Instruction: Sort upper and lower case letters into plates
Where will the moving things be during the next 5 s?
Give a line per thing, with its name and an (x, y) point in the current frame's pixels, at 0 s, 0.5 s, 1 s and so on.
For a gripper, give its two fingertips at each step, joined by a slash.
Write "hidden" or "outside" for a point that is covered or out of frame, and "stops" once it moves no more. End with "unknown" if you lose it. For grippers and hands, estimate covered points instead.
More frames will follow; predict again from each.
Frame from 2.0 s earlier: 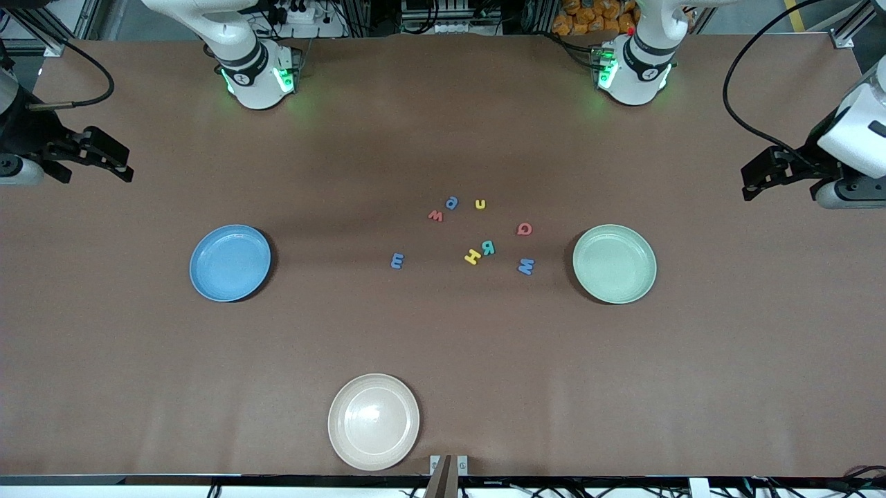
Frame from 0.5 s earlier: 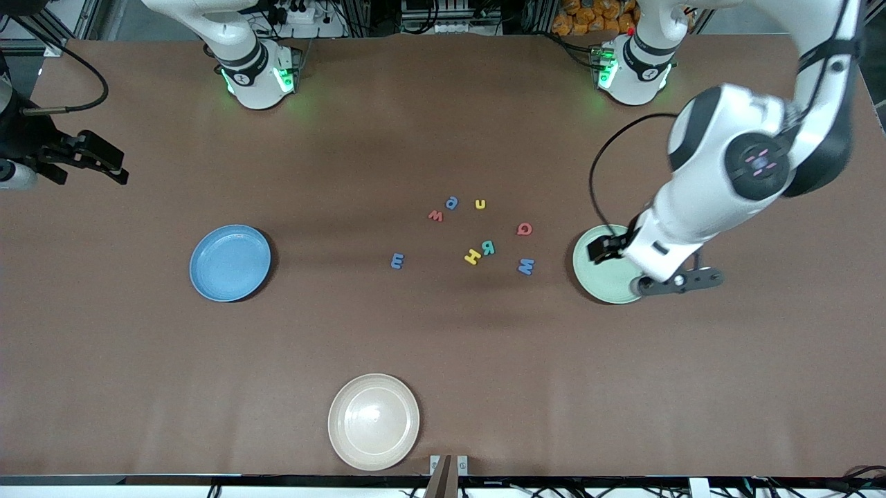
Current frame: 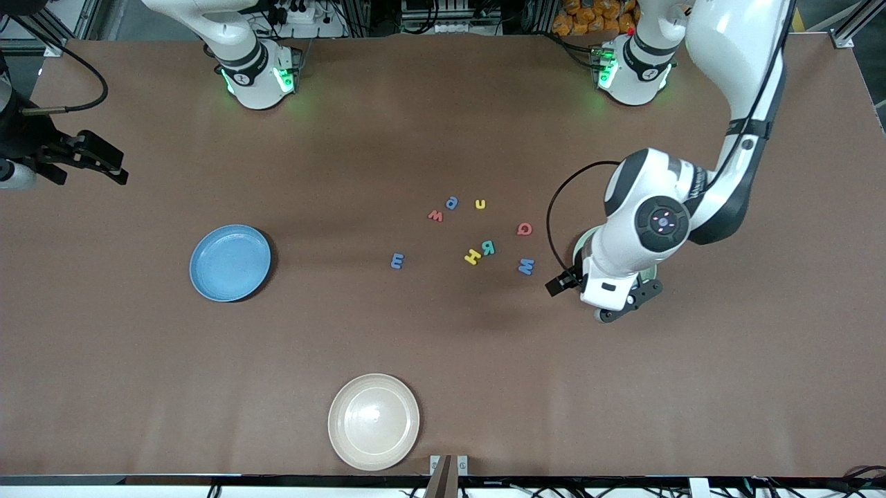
robot's left gripper: (555, 289)/(590, 268) (530, 306)/(550, 276) (525, 297)/(538, 265) (526, 290)/(538, 259) (525, 288)/(537, 257) (524, 287)/(534, 258) (525, 281)/(531, 266) (541, 284)/(547, 269) (595, 271)/(605, 257) (597, 271)/(618, 249) (539, 266)/(561, 236)
robot's right gripper: (69, 180)/(125, 180) (69, 182)/(125, 181) (75, 186)/(132, 184) (118, 201)/(172, 196) (182, 228)/(233, 220) (280, 244)/(327, 241) (324, 257)/(365, 258) (362, 254)/(400, 257) (381, 254)/(412, 258) (382, 259)/(409, 262) (386, 261)/(406, 263)

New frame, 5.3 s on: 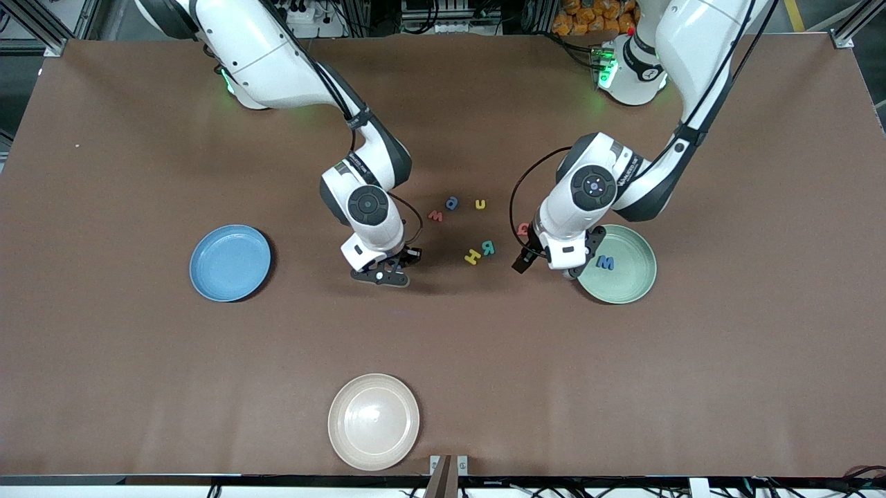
robot's left gripper: (520, 265)/(539, 236) (511, 251)/(529, 223) (514, 237)/(532, 212) (519, 240)/(537, 216) (522, 241)/(538, 220) (519, 245)/(533, 225) (518, 244)/(529, 228) (515, 241)/(525, 228) (515, 240)/(524, 229) (537, 247)/(546, 235) (587, 255)/(598, 243)
robot's right gripper: (391, 262)/(403, 264) (390, 264)/(400, 266) (353, 274)/(364, 274) (314, 278)/(326, 277) (270, 286)/(281, 283) (222, 289)/(232, 283) (231, 279)/(240, 274) (230, 278)/(239, 273) (233, 271)/(242, 266) (221, 269)/(243, 257) (198, 264)/(235, 249)

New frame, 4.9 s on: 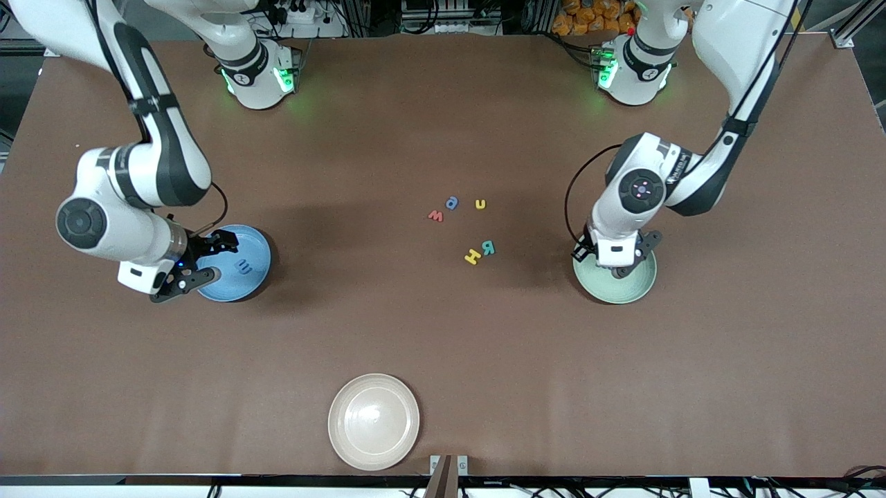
robot's left gripper: (582, 254)/(593, 242) (591, 259)/(613, 240) (571, 261)/(595, 236) (540, 268)/(559, 240) (565, 293)/(580, 262) (594, 307)/(604, 274) (596, 309)/(605, 275) (593, 308)/(603, 275) (578, 303)/(590, 270) (524, 288)/(541, 257) (483, 287)/(504, 259)
robot's right gripper: (197, 265)/(234, 249) (240, 252)/(281, 242) (348, 218)/(389, 214) (398, 214)/(435, 216) (419, 204)/(454, 212) (426, 200)/(456, 211) (433, 200)/(458, 211) (439, 200)/(458, 210) (445, 204)/(454, 208) (408, 228)/(418, 231) (347, 236)/(358, 238)

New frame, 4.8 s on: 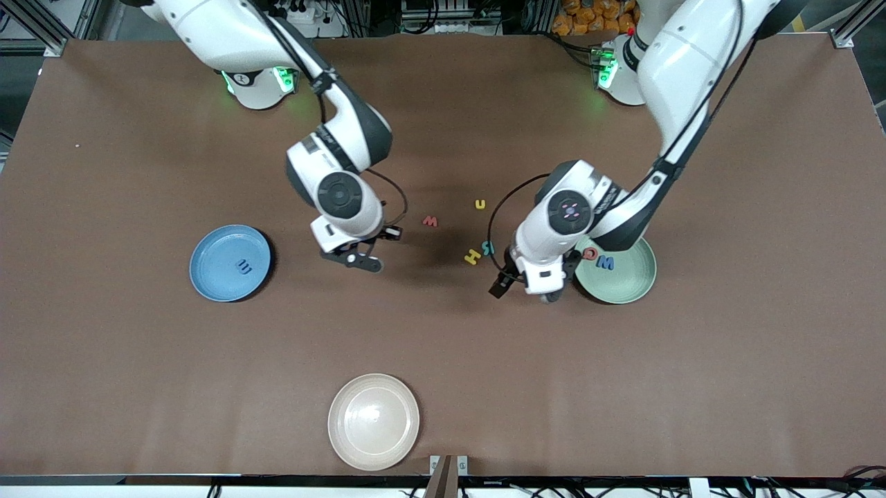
robot's left gripper: (497, 290)/(516, 260) (466, 270)/(487, 243) (471, 272)/(487, 242) (465, 271)/(479, 240) (469, 274)/(482, 243) (469, 274)/(480, 247) (467, 272)/(476, 253) (472, 270)/(476, 259) (512, 279)/(518, 267) (570, 262)/(579, 251) (618, 268)/(628, 260)
robot's right gripper: (371, 232)/(381, 235) (281, 260)/(292, 260) (219, 272)/(229, 268) (208, 275)/(219, 269) (196, 282)/(227, 265) (223, 282)/(258, 258) (307, 268)/(336, 237) (364, 262)/(383, 231) (406, 237)/(423, 212) (423, 232)/(437, 211) (428, 232)/(438, 214)

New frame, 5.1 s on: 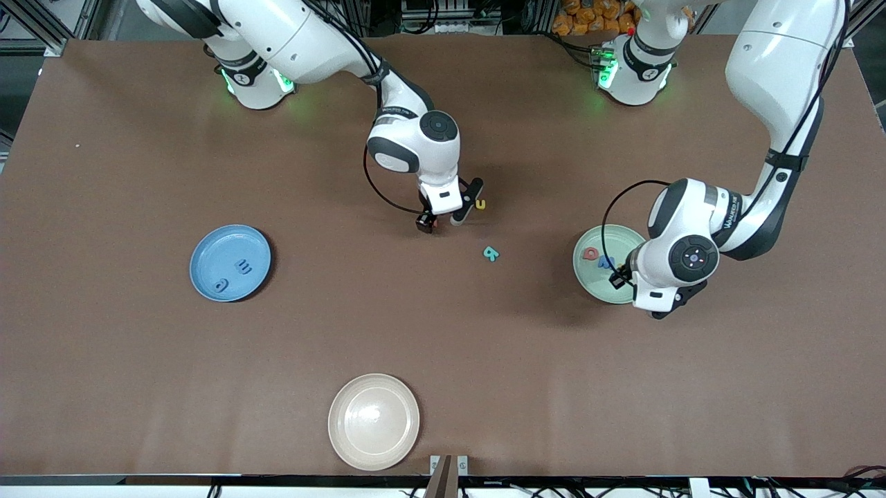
red lowercase letter w: hidden hidden (422, 235) hidden hidden hidden hidden hidden hidden hidden (235, 256)
robot's left gripper: (622, 272)/(633, 263) (632, 270)/(647, 262) (610, 275)/(643, 255) (578, 273)/(607, 249) (509, 256)/(533, 228) (482, 260)/(504, 232) (482, 270)/(503, 243) (484, 272)/(505, 245) (484, 272)/(500, 251) (485, 270)/(496, 254) (486, 266)/(492, 258)
robot's right gripper: (428, 231)/(438, 214) (430, 228)/(436, 219) (417, 236)/(424, 228) (345, 244)/(354, 235) (262, 255)/(272, 247) (231, 254)/(242, 247) (229, 260)/(240, 253) (222, 263)/(250, 246) (264, 254)/(297, 233) (330, 228)/(367, 215) (370, 206)/(406, 200)

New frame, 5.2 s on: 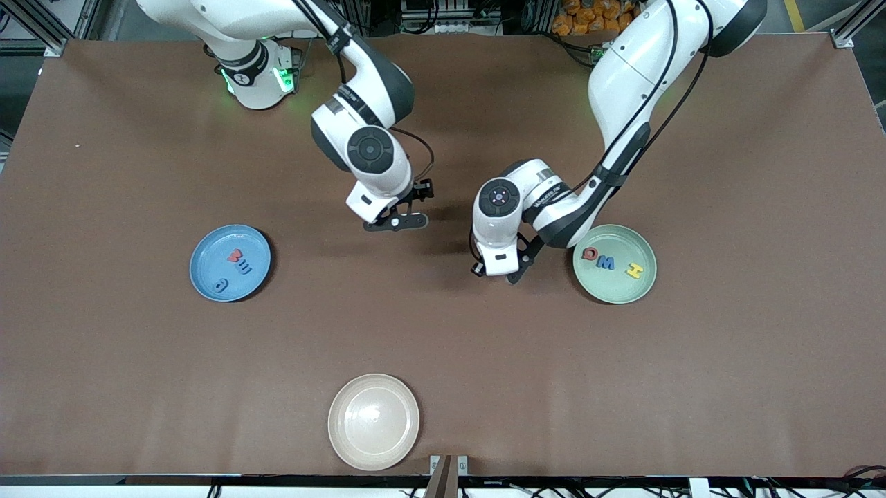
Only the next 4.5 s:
robot's left gripper: (489, 268)/(495, 260) (534, 284)/(542, 276) (610, 272)/(620, 266) (623, 271)/(633, 265) (613, 274)/(641, 259) (618, 280)/(652, 261) (646, 301)/(684, 280) (686, 302)/(729, 283) (756, 280)/(805, 264) (798, 230)/(856, 215)
robot's right gripper: (387, 201)/(420, 198) (427, 191)/(458, 192) (467, 188)/(495, 191) (472, 202)/(498, 204) (470, 206)/(493, 207) (477, 208)/(487, 208) (466, 216)/(475, 216) (395, 219)/(406, 217) (310, 238)/(321, 234) (223, 264)/(233, 259)

